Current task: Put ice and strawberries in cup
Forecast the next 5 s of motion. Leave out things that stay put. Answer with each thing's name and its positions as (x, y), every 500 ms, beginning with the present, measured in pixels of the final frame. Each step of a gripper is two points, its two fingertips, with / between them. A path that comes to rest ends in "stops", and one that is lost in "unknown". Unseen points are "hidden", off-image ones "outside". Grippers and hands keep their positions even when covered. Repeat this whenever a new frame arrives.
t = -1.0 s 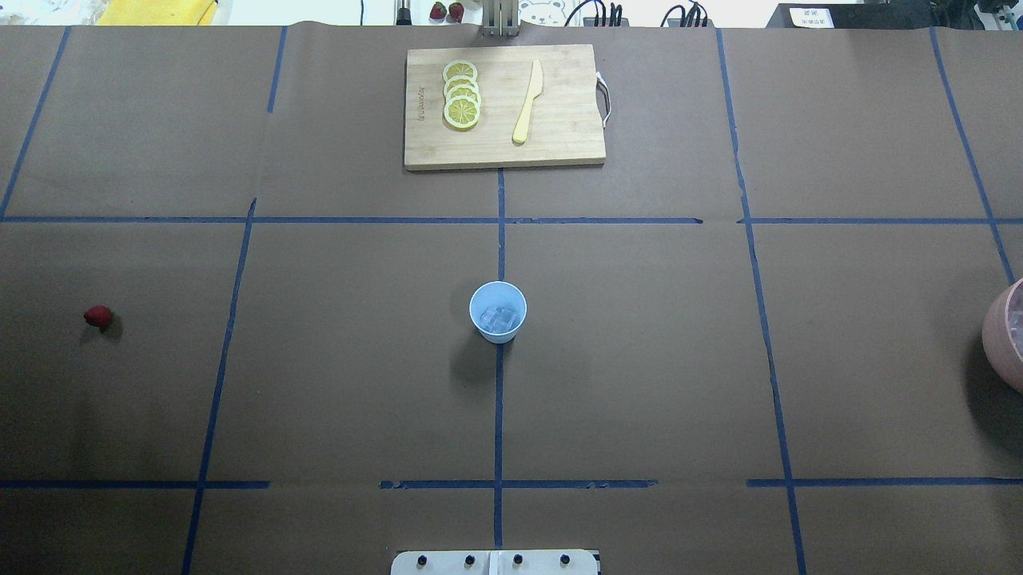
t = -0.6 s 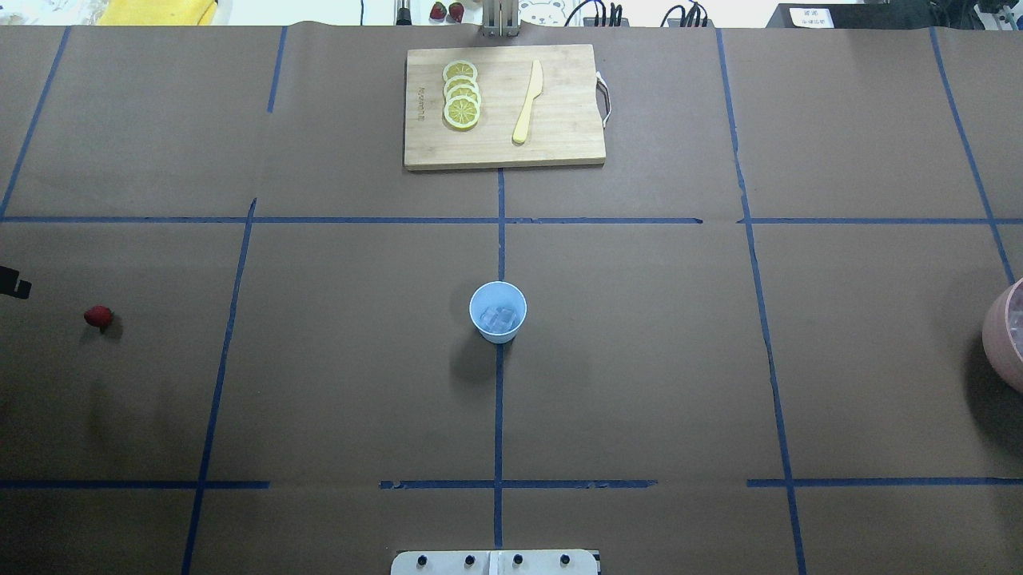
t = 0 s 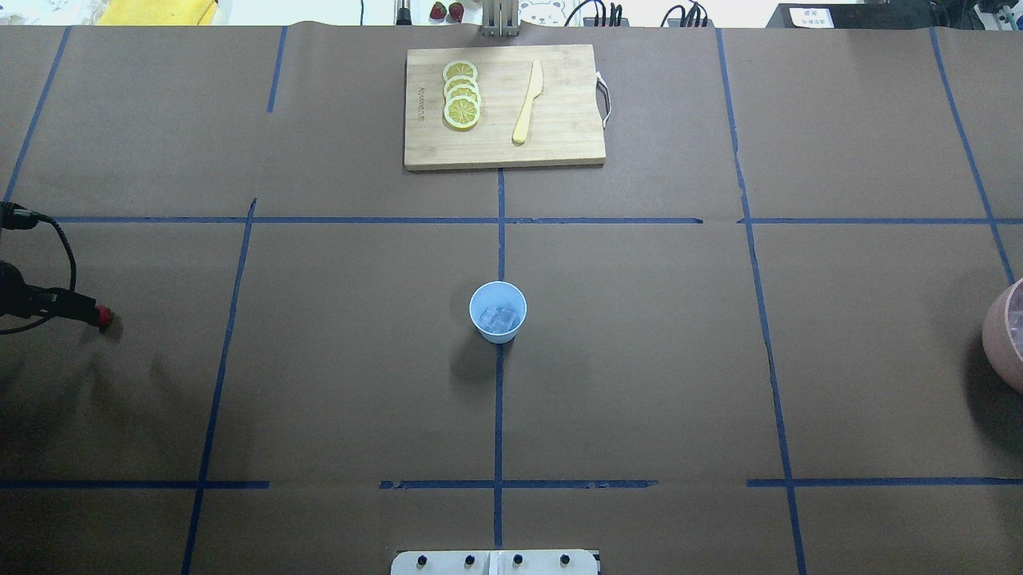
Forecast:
red strawberry: (99, 316) (99, 316) (99, 316) (99, 316) hidden hidden hidden hidden (306, 283) (426, 288) (484, 295)
black robot gripper: (64, 291)/(61, 316) (79, 293)/(75, 318) (93, 296)/(90, 320) (101, 300)/(97, 324) (101, 305)/(97, 327) (94, 309)/(91, 328) (117, 301)/(115, 320) (184, 276)/(183, 295) (304, 274)/(307, 293) (423, 278)/(428, 297) (481, 281)/(487, 302)

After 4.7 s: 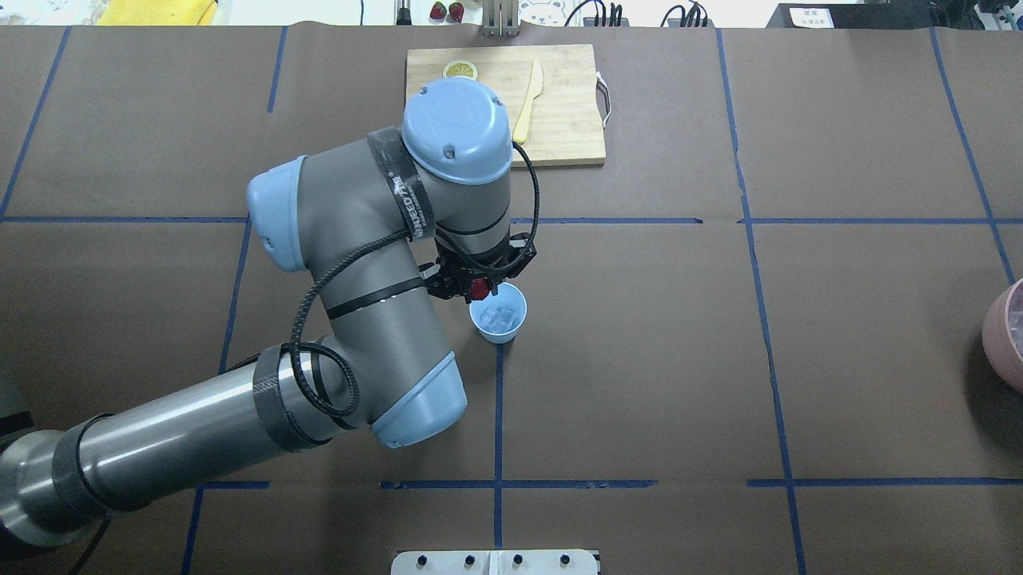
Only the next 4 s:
red strawberry: (478, 289) (489, 299) (500, 308) stops
black robot gripper: (475, 280)/(481, 299) (485, 282)/(493, 304) (486, 282)/(494, 308) (315, 248)/(313, 272) (128, 187)/(118, 209) outside outside outside outside

